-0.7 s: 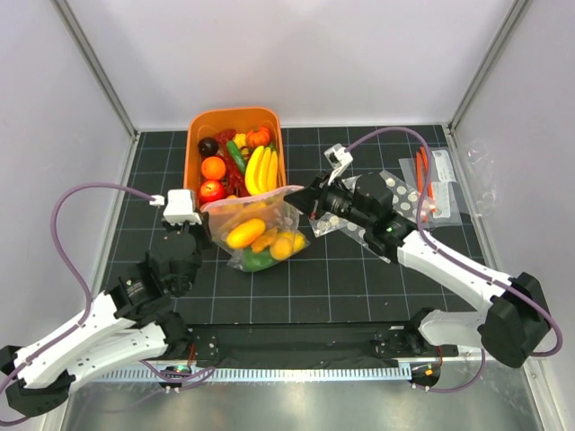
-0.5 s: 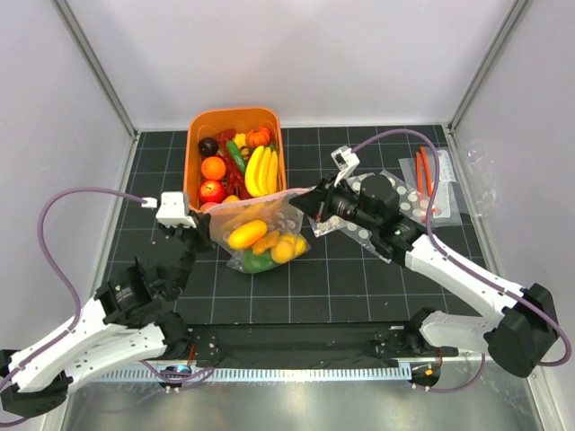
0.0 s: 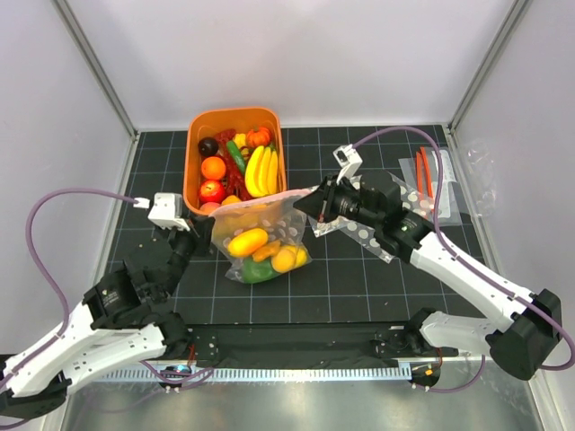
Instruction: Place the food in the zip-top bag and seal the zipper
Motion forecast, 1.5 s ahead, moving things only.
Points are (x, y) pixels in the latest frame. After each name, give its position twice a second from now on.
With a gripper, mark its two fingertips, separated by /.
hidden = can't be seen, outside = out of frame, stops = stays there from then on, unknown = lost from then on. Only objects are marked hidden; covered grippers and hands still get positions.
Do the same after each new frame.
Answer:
robot's left gripper: (212, 216)/(213, 217) (210, 211)/(224, 211) (170, 216)/(202, 210) (159, 226)/(184, 218)
robot's right gripper: (296, 204)/(296, 204) (287, 196)/(302, 193) (340, 176)/(368, 177) (356, 178)/(385, 183)

